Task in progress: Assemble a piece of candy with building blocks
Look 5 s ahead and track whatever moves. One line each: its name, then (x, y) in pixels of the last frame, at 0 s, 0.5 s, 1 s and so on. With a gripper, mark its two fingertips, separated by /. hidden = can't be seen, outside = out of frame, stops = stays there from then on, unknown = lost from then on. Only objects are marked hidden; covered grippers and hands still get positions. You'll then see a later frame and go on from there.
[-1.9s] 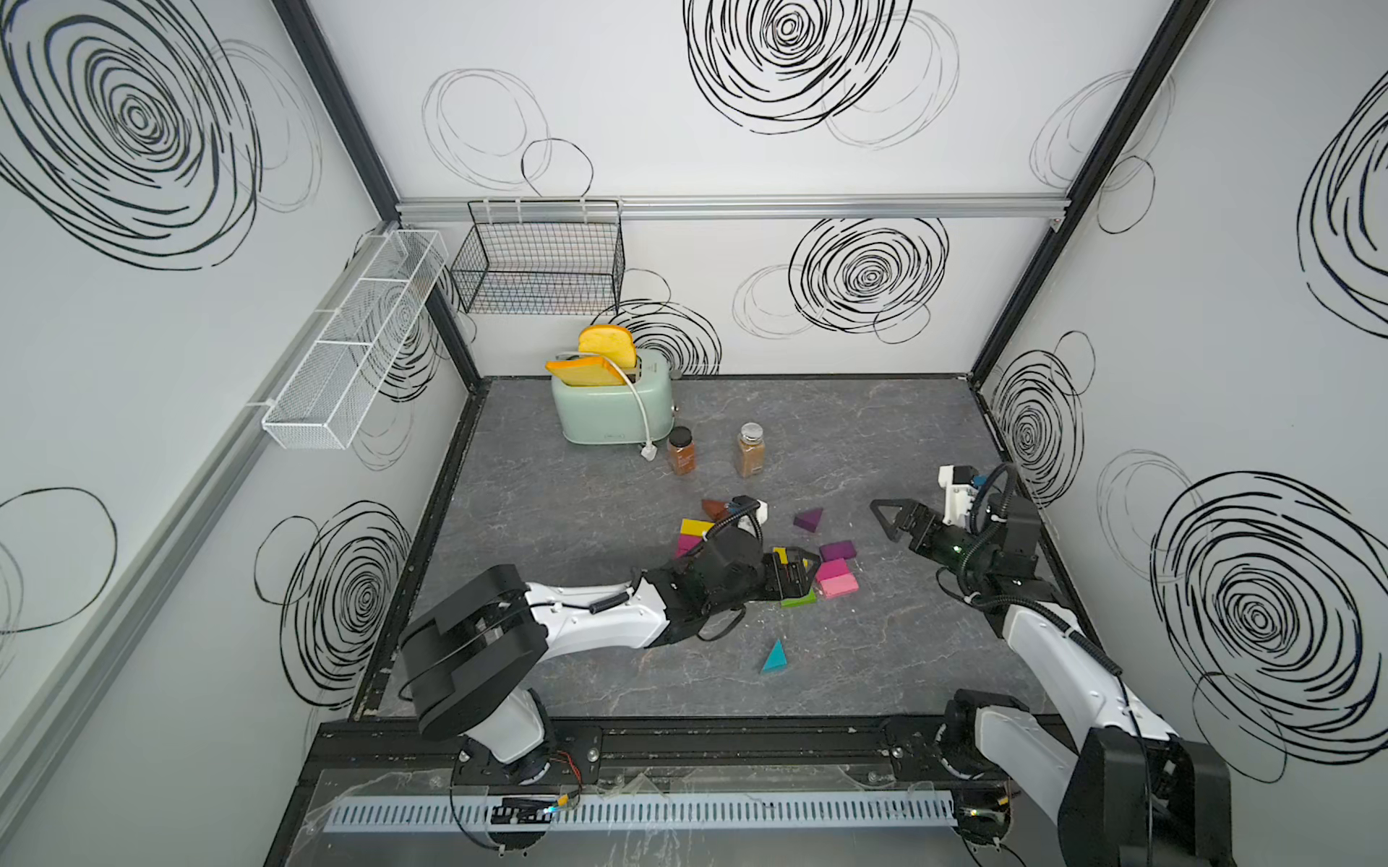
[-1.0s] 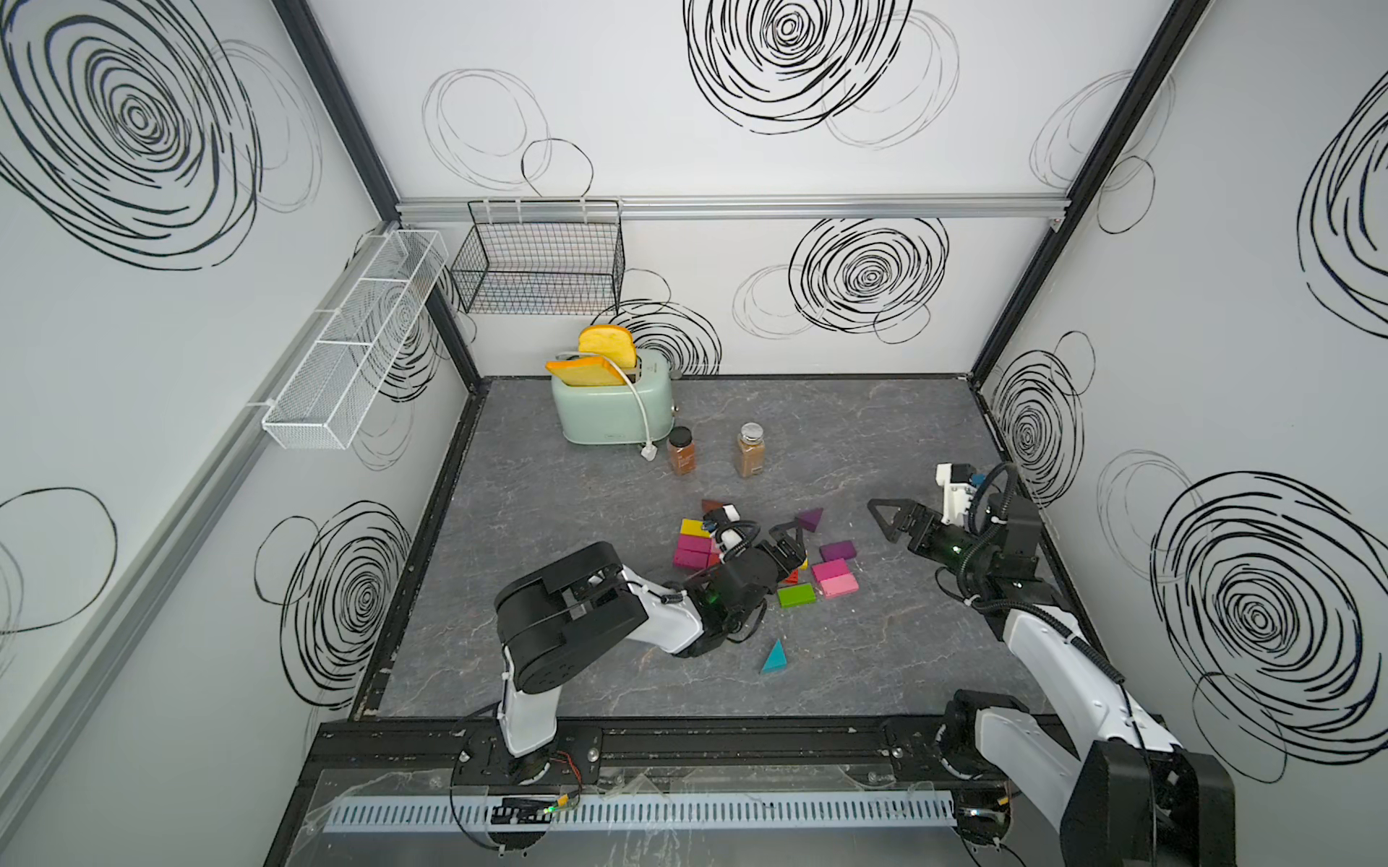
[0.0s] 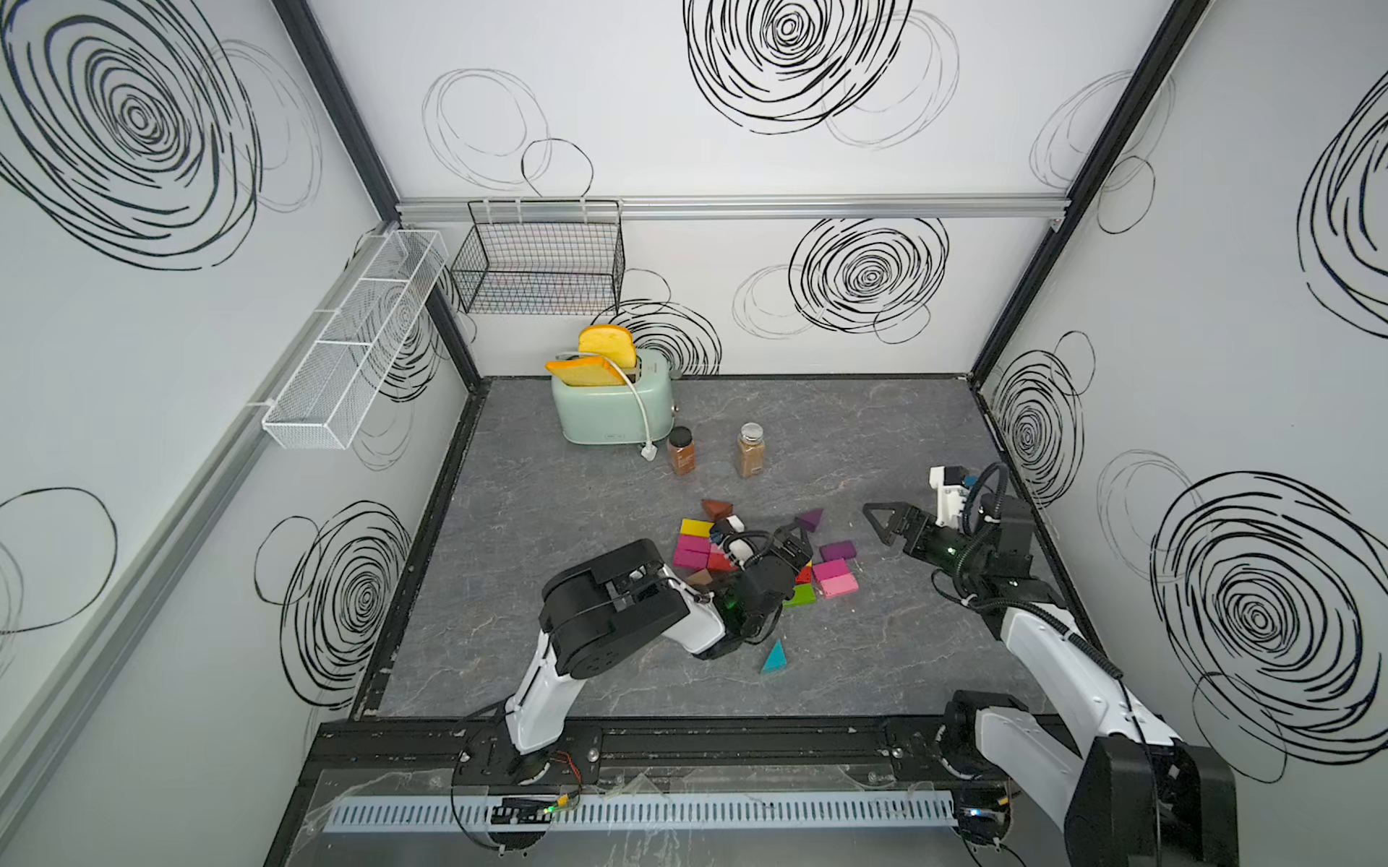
left gripper: (805, 525)/(809, 535) (809, 521)/(813, 534) (817, 534)/(820, 547) (857, 610)/(852, 621) (849, 606)/(845, 616) (848, 596)/(844, 606) (839, 599)/(835, 608) (810, 579)/(807, 588) (788, 565)/(786, 574) stops
right gripper: (861, 507)/(885, 542) (863, 507)/(886, 542) (870, 508)/(889, 544) (870, 512)/(887, 545) (862, 513)/(880, 544) (861, 514)/(880, 546) (863, 515)/(881, 550) (854, 527)/(871, 561) (843, 524)/(862, 559) (833, 524)/(856, 559) (831, 533)/(852, 565)

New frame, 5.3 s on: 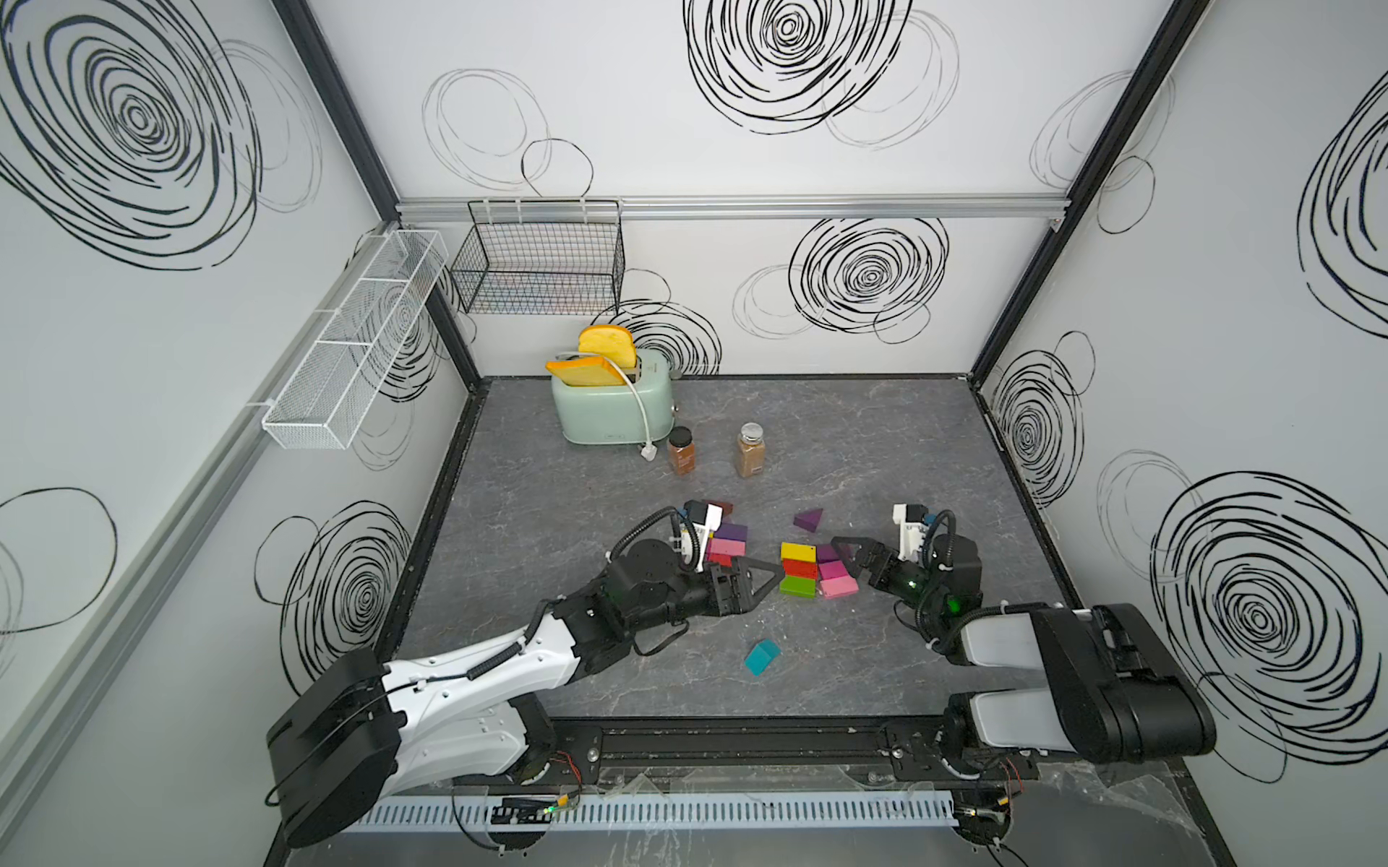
left gripper: (783, 568)/(781, 574) (750, 581)/(748, 587) (720, 607)/(718, 616) (723, 603)/(721, 611) (727, 599)/(724, 607) (726, 592)/(724, 600) (726, 590)/(724, 598) (759, 587)/(755, 596) (796, 558)/(801, 574) (809, 536)/(816, 552) (803, 527)/(810, 540)
right gripper: (831, 540)/(850, 570) (805, 499)/(815, 520) (805, 553)/(826, 581) (810, 569)/(837, 596) (816, 586)/(848, 611) (820, 594)/(854, 618) (822, 590)/(854, 611) (826, 525)/(846, 566) (850, 518)/(866, 566) (870, 511)/(883, 564) (870, 510)/(884, 565)

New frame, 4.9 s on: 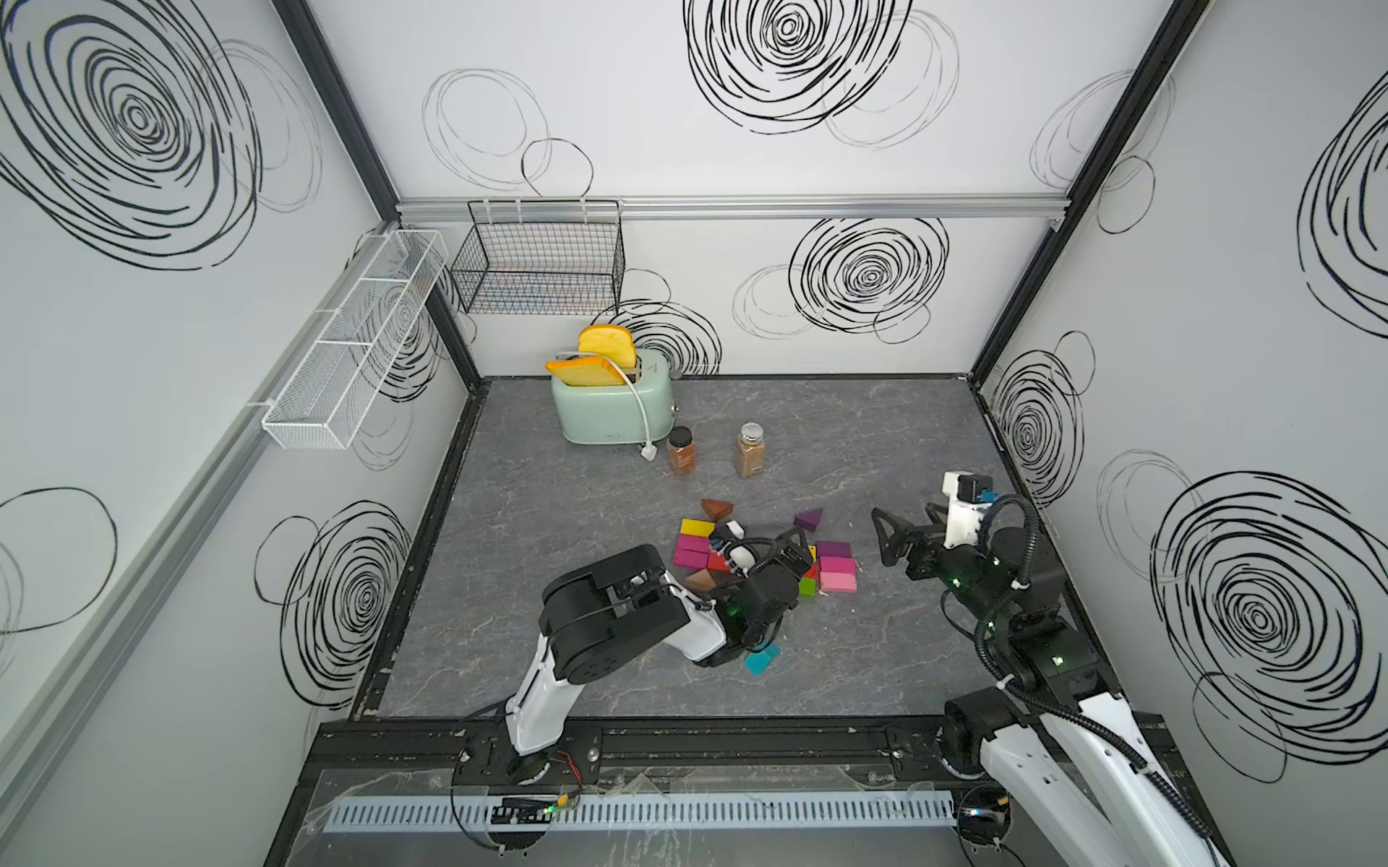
left gripper: (802, 529)/(809, 542) (807, 520)/(813, 533) (802, 520)/(809, 534) (797, 520)/(805, 535) (812, 539)/(818, 553) (832, 562)/(835, 574) (852, 585)/(852, 596) (854, 581)/(854, 592) (850, 574)/(850, 585) (837, 590)/(835, 598) (815, 574)/(813, 583)
right gripper: (872, 509)/(885, 564) (865, 514)/(881, 570) (868, 513)/(883, 569) (871, 512)/(884, 568) (878, 505)/(890, 559) (886, 496)/(896, 547) (894, 488)/(902, 535) (894, 490)/(902, 538) (889, 496)/(900, 542) (881, 512)/(889, 553) (869, 517)/(879, 555)

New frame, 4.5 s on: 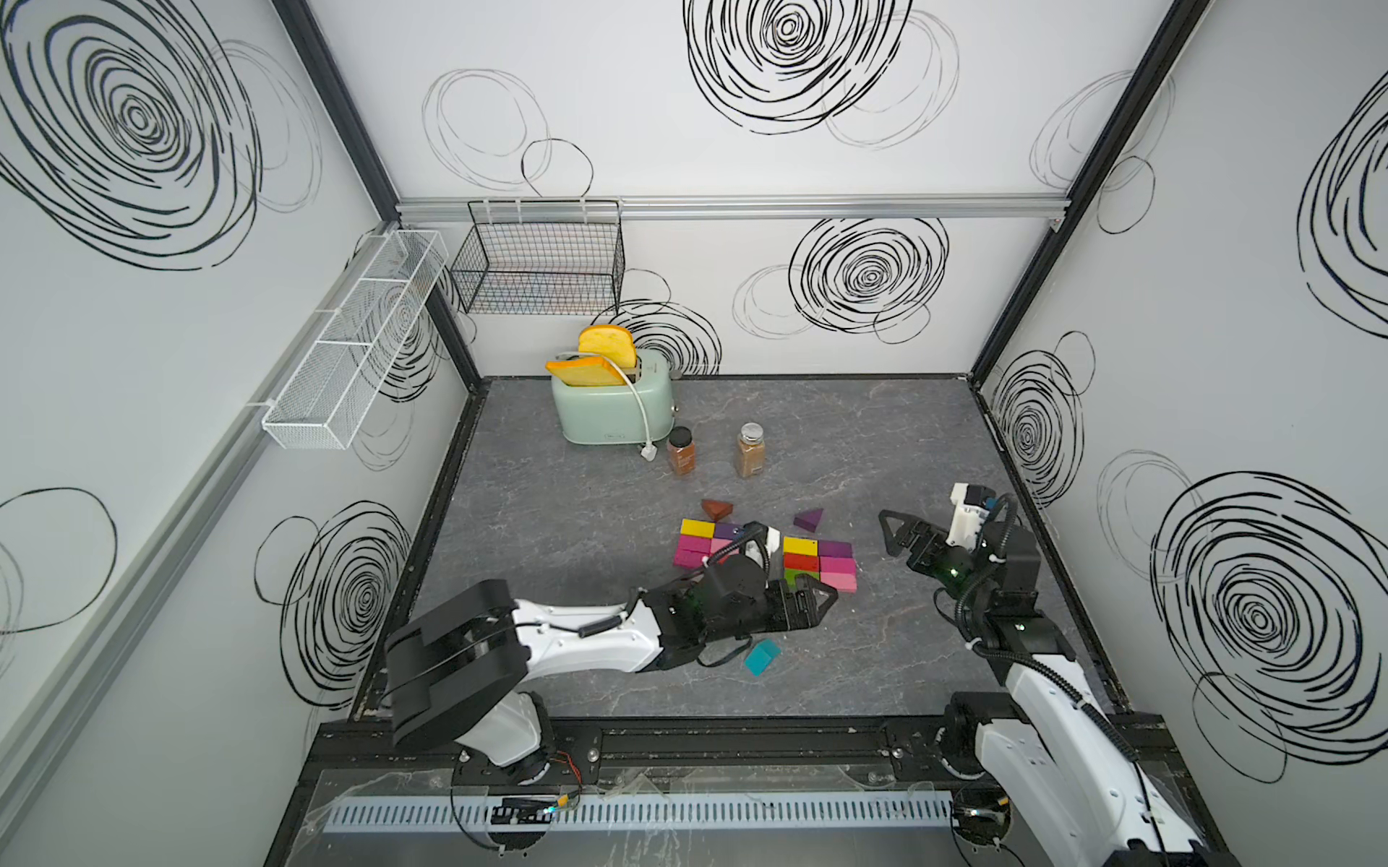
left gripper: (837, 590)/(835, 598) (815, 574)/(813, 583) (792, 559)/(792, 568) (770, 544)/(770, 553) (769, 545)/(768, 554) (768, 546)/(766, 555) (766, 546)/(766, 555) (766, 546)/(766, 555) (770, 629)/(751, 654) (774, 676)/(750, 709) (779, 661)/(759, 683)
right gripper: (881, 512)/(889, 553) (869, 517)/(879, 555) (857, 522)/(869, 557) (846, 527)/(859, 559) (837, 526)/(851, 558) (828, 525)/(843, 557) (824, 525)/(841, 557) (831, 527)/(844, 559) (847, 486)/(854, 527) (833, 544)/(850, 583) (836, 542)/(855, 582)

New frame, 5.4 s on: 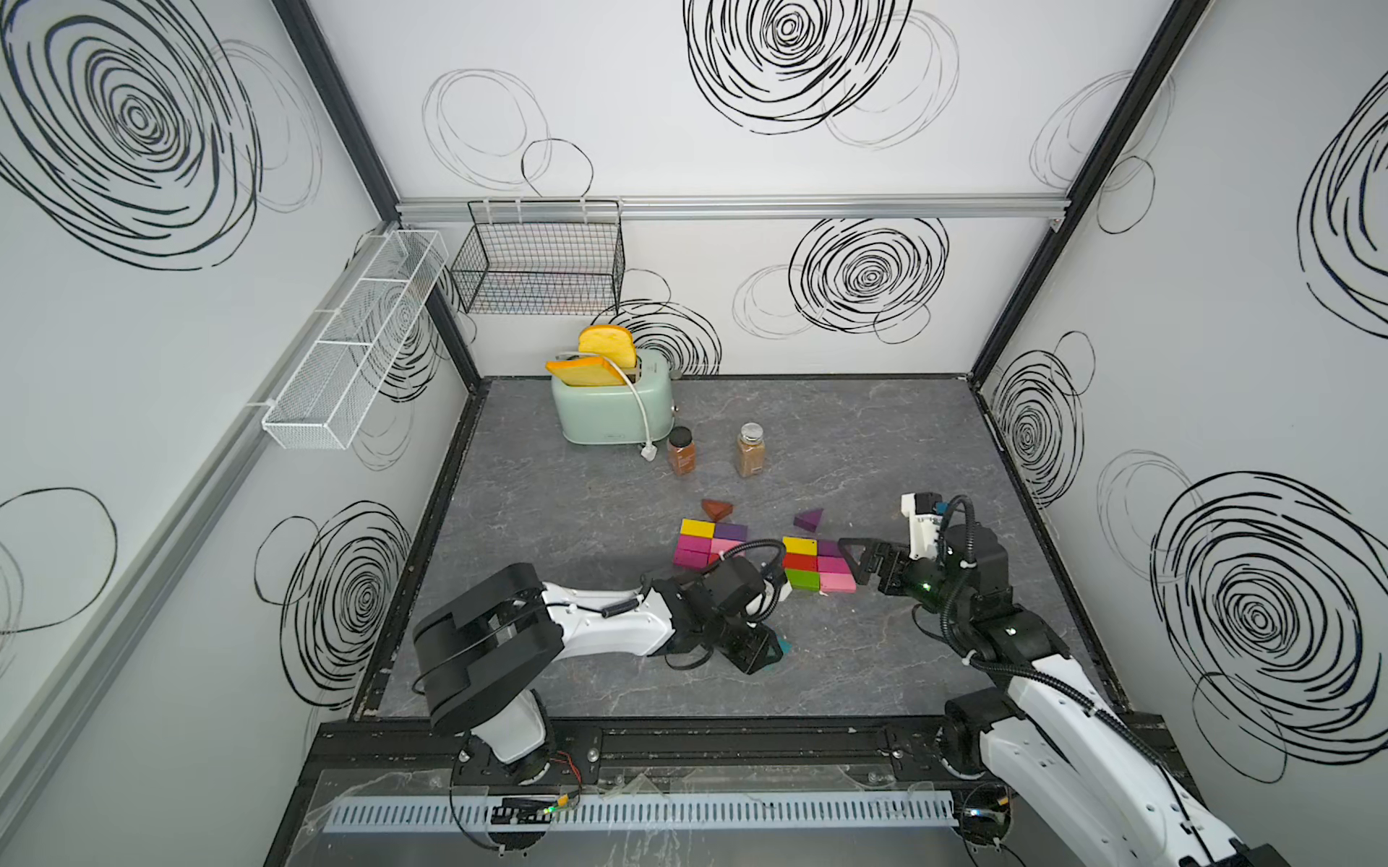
right gripper: (839, 540)/(859, 581) (810, 609)/(838, 648) (781, 678)/(818, 715) (764, 681)/(797, 715) (755, 682)/(786, 715) (753, 681)/(784, 715) (757, 681)/(787, 713) (765, 679)/(794, 713) (795, 647)/(814, 682) (811, 617)/(822, 651) (804, 612)/(810, 645)

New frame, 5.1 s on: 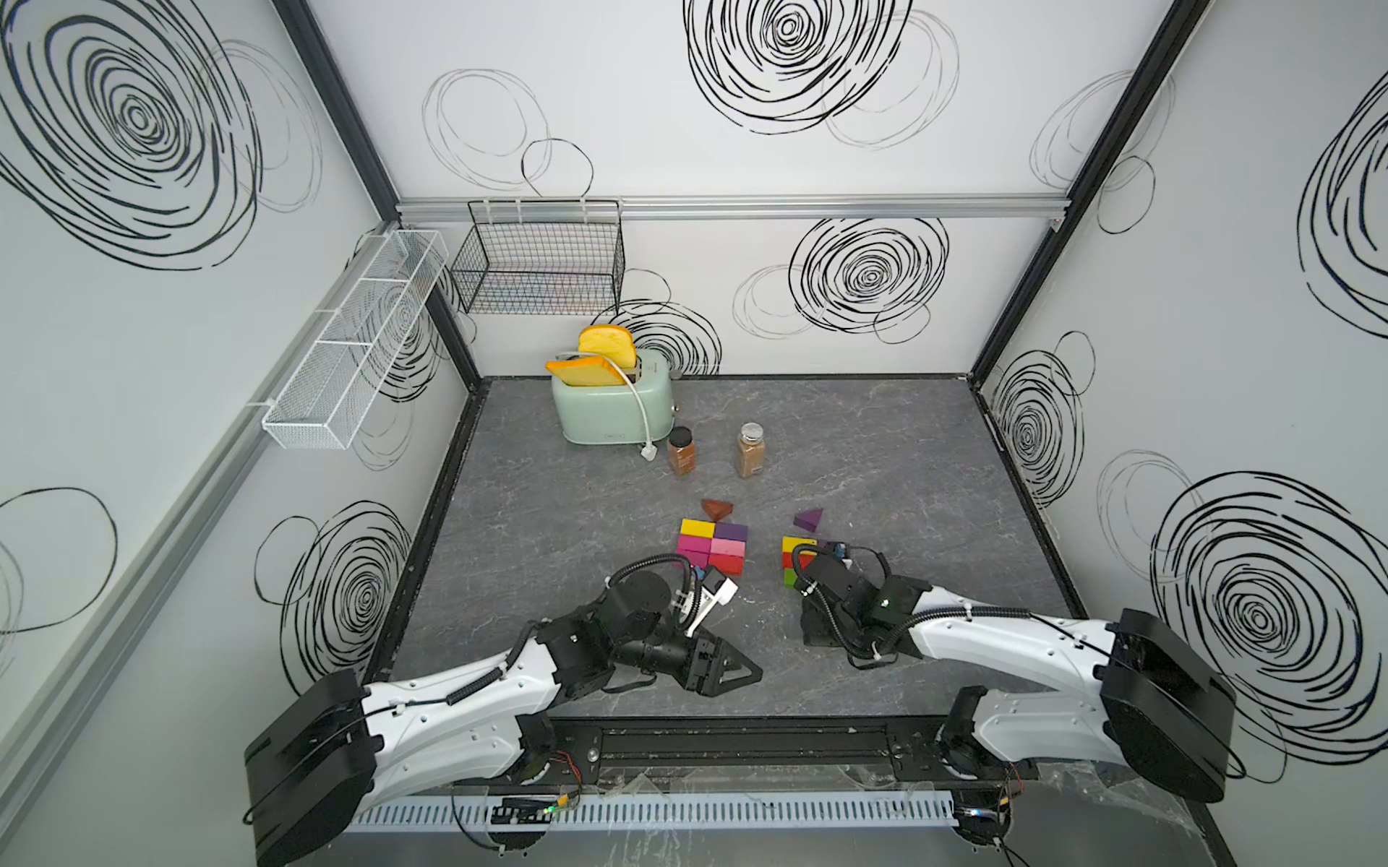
left gripper: (763, 670)/(757, 681) (757, 668)/(753, 678) (759, 665)/(753, 676) (759, 667)/(753, 678) (756, 667)/(751, 678) (751, 663)/(747, 673) (749, 659)/(744, 668) (748, 659)/(744, 668) (750, 642)/(746, 650) (755, 625)/(751, 634) (758, 619)/(753, 628)
right gripper: (802, 611)/(807, 644) (798, 605)/(800, 637) (800, 603)/(802, 635) (791, 601)/(794, 635) (787, 608)/(789, 643) (782, 618)/(786, 652) (769, 616)/(779, 647) (768, 616)/(779, 646) (785, 527)/(789, 559) (780, 483)/(789, 515) (776, 490)/(786, 520)

